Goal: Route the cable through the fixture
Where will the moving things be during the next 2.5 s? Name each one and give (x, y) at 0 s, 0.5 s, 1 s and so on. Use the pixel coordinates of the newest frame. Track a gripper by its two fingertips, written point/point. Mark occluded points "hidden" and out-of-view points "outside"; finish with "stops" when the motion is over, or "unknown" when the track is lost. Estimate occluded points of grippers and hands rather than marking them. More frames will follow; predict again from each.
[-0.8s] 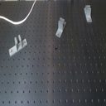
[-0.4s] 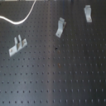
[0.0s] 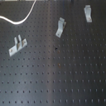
white cable: (20, 22) (20, 22) (64, 10) (84, 5) (81, 6) (79, 7)
robot gripper: outside (102, 12)/(100, 11) (91, 22)/(91, 20) (83, 29)/(83, 27) (79, 33)/(80, 31) (77, 37)/(78, 34)

